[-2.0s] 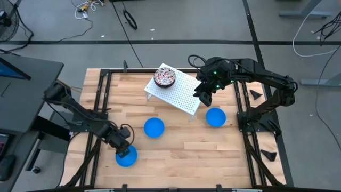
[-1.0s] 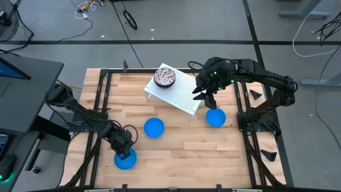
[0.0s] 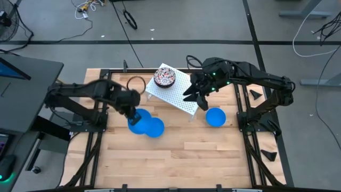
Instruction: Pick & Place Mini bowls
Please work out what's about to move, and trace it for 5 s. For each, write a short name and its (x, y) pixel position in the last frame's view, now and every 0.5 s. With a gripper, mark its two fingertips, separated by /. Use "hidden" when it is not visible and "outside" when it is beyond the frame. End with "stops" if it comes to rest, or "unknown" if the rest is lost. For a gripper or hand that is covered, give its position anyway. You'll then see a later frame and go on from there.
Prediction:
blue mini bowl: (140, 121) (146, 115) (153, 113) (160, 112) (165, 112) (164, 114) (162, 118) (161, 121) (159, 124) (156, 127) (155, 127)
robot's left gripper: (135, 115)/(135, 115) (139, 109)/(139, 109) (155, 104)/(155, 104) (160, 106)/(160, 106) (160, 107)/(160, 107) (160, 108)/(160, 108) (157, 115)/(157, 115) (157, 114)/(157, 114) (156, 118)/(156, 118) stops
robot's right gripper: (184, 101)/(183, 95) (177, 114)/(175, 107) (174, 119)/(172, 112) (175, 121)/(173, 114) (176, 120)/(173, 114) (176, 120)/(174, 115) (176, 126)/(174, 123) (175, 126)/(173, 122) (172, 132)/(169, 129) (171, 133)/(168, 130) (169, 135)/(166, 132)

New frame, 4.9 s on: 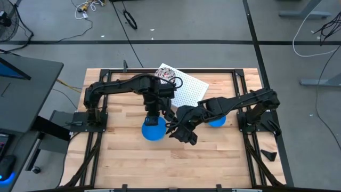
blue mini bowl: (154, 129) (159, 124) (162, 118) (169, 110) (171, 110) (170, 115) (170, 119) (179, 129) (188, 120) (196, 111) (195, 99)
robot's left gripper: (156, 121)/(156, 121) (156, 117)/(156, 117) (156, 111)/(156, 111) (164, 102)/(164, 102) (167, 102)/(167, 102) (167, 103)/(167, 103) (168, 106)/(169, 109) (173, 110)/(174, 116) (157, 113)/(158, 119) (155, 119)/(156, 125) (158, 121)/(160, 127)
robot's right gripper: (169, 136)/(166, 133) (174, 133)/(174, 130) (185, 121)/(188, 118) (176, 112)/(183, 109) (178, 113)/(183, 109) (182, 113)/(182, 112) (180, 115)/(180, 115) (186, 120)/(186, 120) (194, 112)/(194, 112) (201, 103)/(201, 103) (202, 91)/(202, 91)

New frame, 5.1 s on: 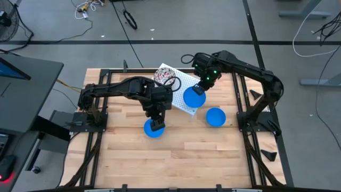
blue mini bowl: (194, 97) (188, 89) stops
robot's left gripper: (160, 120)/(161, 127) (163, 119)/(165, 125) (163, 119)/(165, 125) (163, 119)/(165, 125) (164, 119)/(165, 125) (165, 116)/(167, 122) (169, 115)/(171, 121) (152, 114)/(157, 119) (144, 117)/(149, 121) (143, 123)/(149, 126) (142, 126)/(148, 129)
robot's right gripper: (201, 91)/(201, 91) (196, 85)/(196, 85) (196, 85)/(196, 85) (195, 88)/(196, 87) (196, 84)/(200, 83) (198, 74)/(201, 71) (202, 79)/(203, 74) (202, 88)/(202, 82) stops

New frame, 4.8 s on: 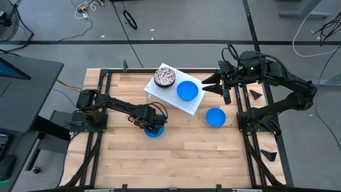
blue mini bowl: (154, 127) (154, 132) (153, 131) (153, 120) (152, 109) (153, 104) (157, 107) (165, 105) stops
robot's left gripper: (142, 125)/(147, 128) (143, 128)/(146, 130) (148, 130)/(148, 130) (148, 121)/(148, 121) (147, 101)/(147, 101) (147, 99)/(147, 99) (152, 100)/(152, 100) (159, 101)/(159, 101) (159, 98)/(159, 98) stops
robot's right gripper: (202, 89)/(202, 83) (200, 89)/(200, 84) (200, 89)/(200, 83) (200, 89)/(200, 84) (190, 85)/(193, 90) (176, 95)/(178, 99) (178, 98)/(182, 98) (183, 93)/(190, 89) (174, 102)/(184, 95) (171, 106)/(182, 98) (174, 108)/(182, 103)

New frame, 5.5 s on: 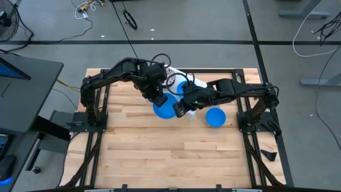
blue mini bowl: (166, 106) (169, 107) (177, 108) (185, 109) (191, 108) (190, 98) (188, 89) (187, 88) (186, 92) stops
robot's left gripper: (158, 102)/(158, 102) (160, 102)/(162, 103) (166, 105)/(169, 108) (165, 104)/(168, 107) (158, 104)/(158, 110) (149, 102)/(149, 109) (137, 110)/(136, 116) (132, 113)/(131, 118) (135, 115)/(134, 121) (140, 113)/(139, 119) (144, 112)/(142, 118)
robot's right gripper: (176, 106)/(177, 105) (180, 106)/(180, 106) (183, 108)/(183, 108) (194, 109)/(194, 109) (197, 98)/(197, 98) (199, 83)/(199, 83) (196, 80)/(196, 80) (196, 81)/(196, 81) (194, 87)/(194, 86) (190, 84)/(194, 82) (186, 77)/(191, 74)

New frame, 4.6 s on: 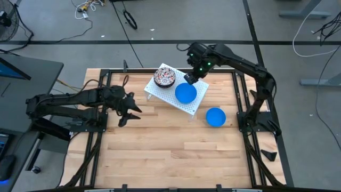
robot's left gripper: (142, 112)/(140, 118) (143, 111)/(142, 117) (139, 113)/(138, 118) (137, 113)/(136, 118) (134, 111)/(133, 117) stops
robot's right gripper: (190, 82)/(194, 80) (186, 76)/(190, 73) (180, 75)/(184, 72) (174, 70)/(177, 67) (172, 67)/(176, 65) (172, 71)/(175, 68) (194, 92)/(197, 89) (209, 91)/(212, 88) (223, 99)/(227, 96) (224, 105)/(231, 102) (221, 110)/(227, 108)

